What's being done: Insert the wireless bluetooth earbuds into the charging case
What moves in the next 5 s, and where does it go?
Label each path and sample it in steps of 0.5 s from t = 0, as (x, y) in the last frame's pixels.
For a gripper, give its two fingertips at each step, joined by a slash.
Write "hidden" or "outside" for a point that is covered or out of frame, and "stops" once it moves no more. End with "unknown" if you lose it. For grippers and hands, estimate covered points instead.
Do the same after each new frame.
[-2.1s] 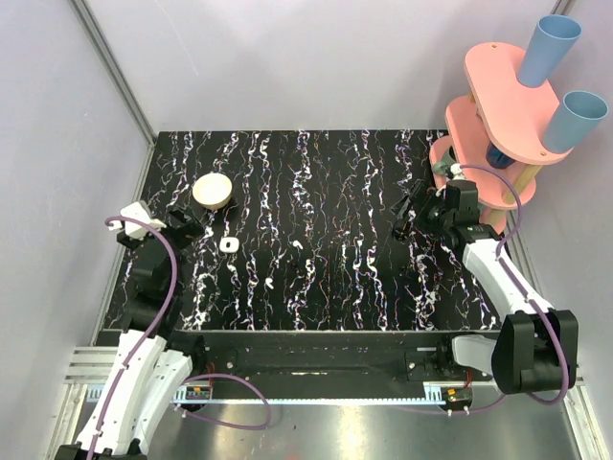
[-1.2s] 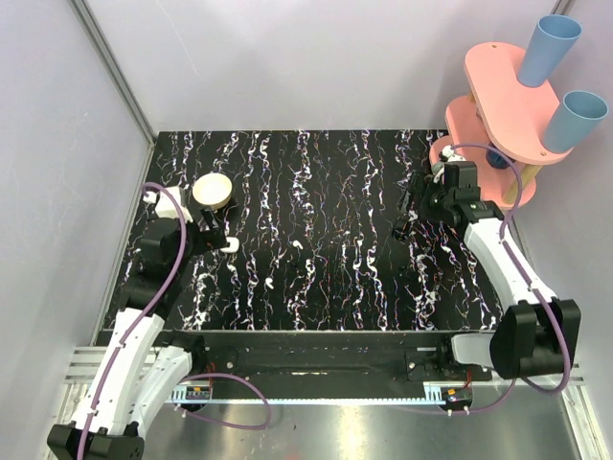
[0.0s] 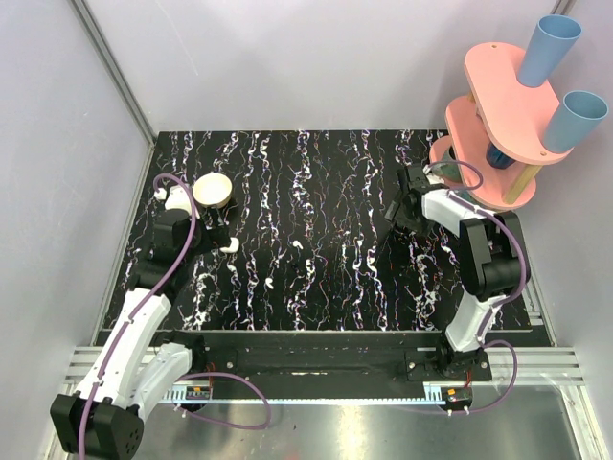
black charging case: (400, 231) (400, 231) (400, 231) (400, 231) (400, 231) (399, 230) (389, 220) (370, 205) (340, 207) (328, 207) (316, 210)
robot's left gripper: (194, 234)/(226, 228) (192, 235)/(224, 227) (191, 235)/(223, 227) (191, 235)/(223, 227) (193, 236)/(225, 228) (193, 236)/(225, 228) (197, 236)/(228, 229) (223, 221)/(251, 221) (243, 202)/(266, 206) (271, 206)/(289, 213) (289, 205)/(307, 212)
robot's right gripper: (394, 220)/(418, 232) (391, 223)/(413, 233) (391, 223)/(410, 231) (391, 222)/(406, 228) (387, 222)/(407, 226) (386, 223)/(405, 226) (388, 224)/(403, 226) (362, 195)/(377, 192) (339, 217)/(348, 201) (328, 217)/(331, 197) (318, 220)/(320, 200)

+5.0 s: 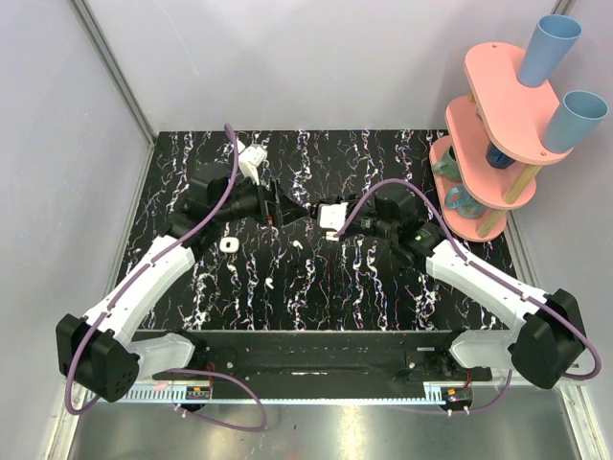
black charging case: (315, 210) (311, 210) (310, 209) (310, 209) (310, 209) (310, 210) (310, 210) (311, 211) (304, 208) (286, 200) (284, 196)
robot's left gripper: (290, 205)/(308, 212) (297, 198)/(314, 205) (303, 201)/(315, 207) (308, 206)/(316, 210) (309, 208)/(317, 211) (310, 208)/(316, 211) (311, 210)/(316, 213) (312, 213)/(316, 215) (297, 206)/(301, 209) (281, 202)/(285, 207) (280, 197)/(285, 202)
robot's right gripper: (317, 219)/(319, 200) (311, 216)/(314, 197) (311, 216)/(314, 196) (310, 216)/(314, 197) (310, 216)/(314, 197) (310, 218)/(314, 198) (310, 218)/(314, 198) (312, 220)/(315, 201) (315, 207)/(335, 171) (327, 148)/(355, 137) (306, 178)/(318, 194)

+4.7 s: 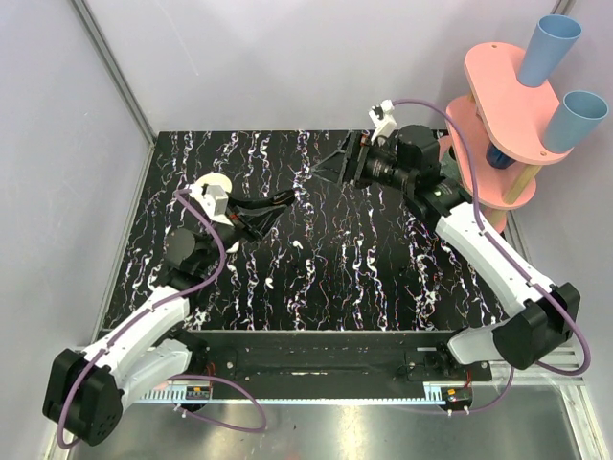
robot's left gripper: (279, 198)/(284, 204) (281, 196)/(286, 202) (282, 192)/(287, 197) (281, 190)/(287, 195) (281, 187)/(287, 192) (281, 185)/(287, 190) (282, 185)/(287, 190) (282, 186)/(288, 190) (282, 185)/(288, 190) (280, 194)/(285, 199) (273, 201)/(278, 207)
robot's right gripper: (310, 170)/(329, 172) (304, 166)/(311, 187) (293, 173)/(300, 198) (288, 176)/(292, 195) (286, 176)/(290, 194) (285, 177)/(288, 190) (285, 178)/(288, 190) (285, 178)/(289, 190) (281, 179)/(288, 196) (288, 171)/(302, 181) (307, 181)/(321, 167)

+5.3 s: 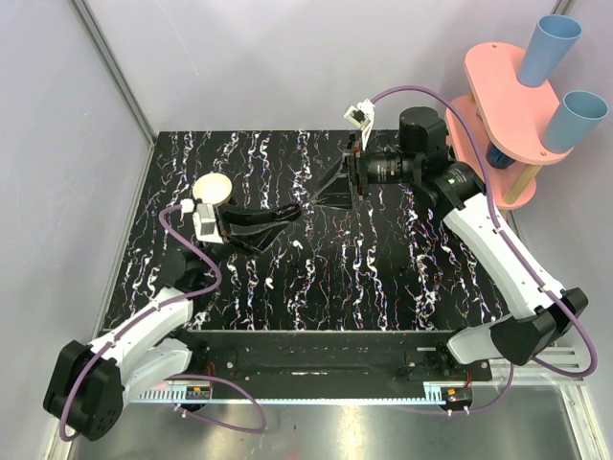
robot's left gripper: (284, 211)/(287, 219) (292, 211)/(294, 219) (294, 214)/(296, 222) (295, 212)/(297, 220) (296, 218)/(297, 226) (294, 219)/(295, 229) (292, 219)/(293, 228) (289, 221)/(291, 230) stops
robot's right gripper: (309, 202)/(316, 185) (298, 218)/(304, 198) (296, 216)/(304, 196) (295, 217)/(304, 197) (292, 211)/(303, 192) (289, 206)/(301, 186) (286, 199)/(297, 176) (331, 154)/(357, 149) (364, 175)/(395, 183) (390, 230)/(419, 244) (396, 252)/(419, 262)

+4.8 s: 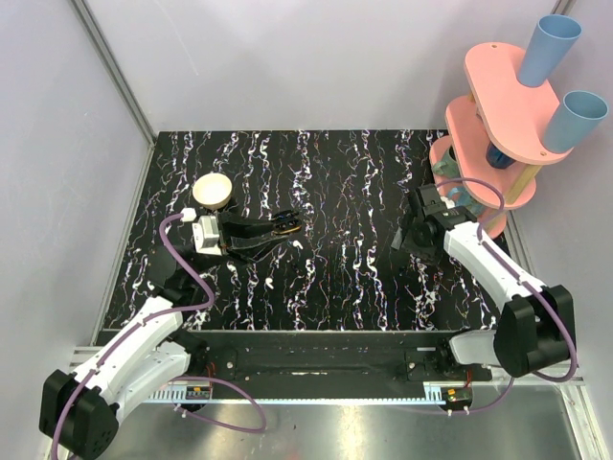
robot's right gripper: (397, 249)/(421, 260) (394, 256)/(415, 265) (393, 260)/(411, 268) (396, 259)/(411, 266) stops

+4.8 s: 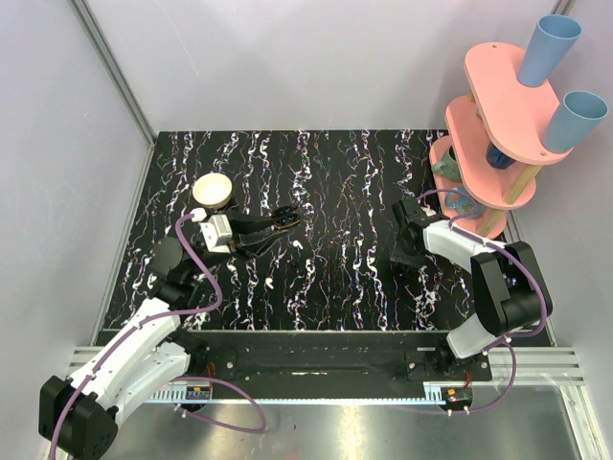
black charging case: (285, 218) (286, 218) (286, 218) (286, 218) (286, 218) (286, 218) (286, 217) (285, 210) (286, 199) (288, 188) (288, 186)
black earbud: (401, 266) (401, 266) (401, 266) (401, 266) (401, 266) (401, 266) hidden hidden (330, 164) (302, 174) (293, 180)
robot's left gripper: (283, 218)/(287, 227) (283, 218)/(287, 227) (284, 219)/(287, 227) (284, 219)/(287, 228) (284, 219)/(287, 228) (284, 219)/(287, 228) (284, 218)/(287, 227) (283, 212)/(287, 220) (284, 202)/(288, 209) (287, 192)/(292, 199) (288, 190)/(293, 196)
robot's right gripper: (397, 263)/(408, 267) (398, 264)/(407, 267) (398, 264)/(407, 267) (398, 265)/(407, 268) (398, 265)/(407, 267) (400, 266)/(405, 267) (394, 242)/(398, 243) (374, 175)/(379, 174) (329, 159)/(333, 157) (302, 170)/(307, 166) (294, 175)/(299, 171)

